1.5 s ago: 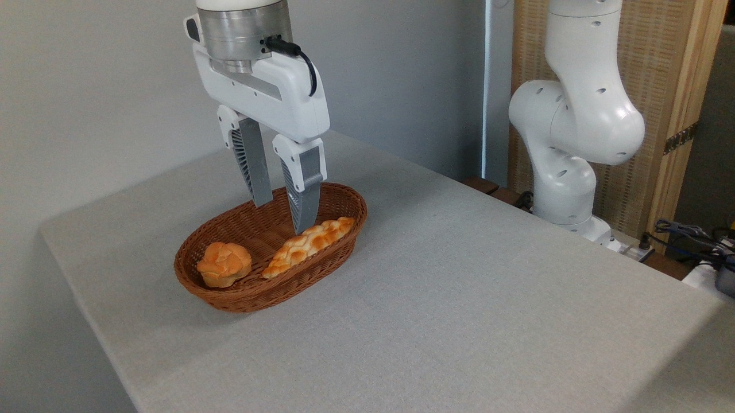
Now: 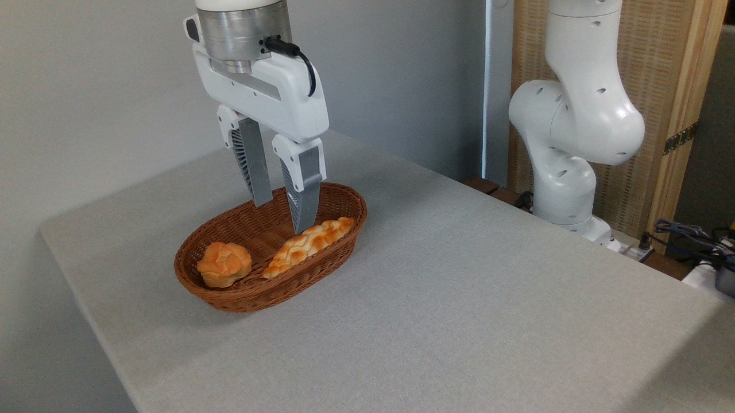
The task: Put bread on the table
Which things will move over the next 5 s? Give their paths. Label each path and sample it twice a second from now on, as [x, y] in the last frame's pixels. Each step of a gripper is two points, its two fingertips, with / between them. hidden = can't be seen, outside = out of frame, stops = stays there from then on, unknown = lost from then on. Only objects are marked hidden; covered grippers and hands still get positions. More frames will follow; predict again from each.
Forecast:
round knotted bread roll: [224, 264] [224, 264] [224, 264] [224, 264] [225, 264] [225, 263] [226, 263] [227, 263] [231, 259] [232, 251] [267, 291]
robot gripper: [302, 233]/[263, 204] [301, 233]/[263, 204] [292, 226]/[258, 200] [256, 244]/[232, 218] [236, 259]/[219, 233] [231, 269]/[219, 242] [227, 276]/[219, 251] [227, 272]/[221, 255] [230, 265]/[224, 249] [234, 256]/[224, 240] [268, 298]/[257, 279]

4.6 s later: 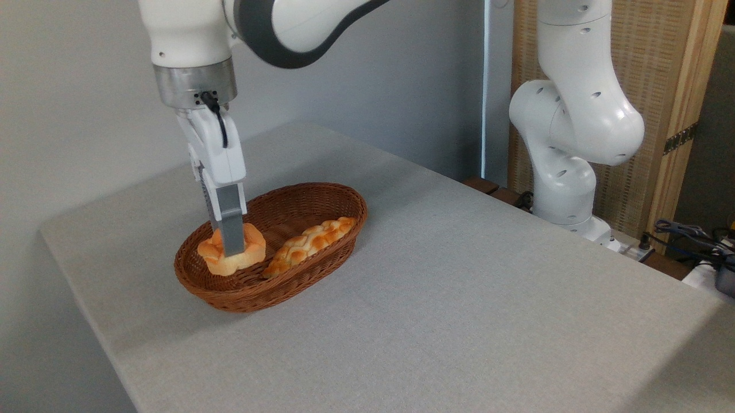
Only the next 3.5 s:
round knotted bread roll: [232, 249] [276, 302] [286, 315] [289, 326] [292, 337] [294, 343] stops
robot gripper: [234, 254]/[224, 239] [277, 309]/[265, 289] [288, 326]/[277, 305] [292, 287]/[271, 265] [296, 249]/[265, 224] [300, 225]/[263, 199] [304, 224]/[267, 197] [308, 222]/[271, 196]

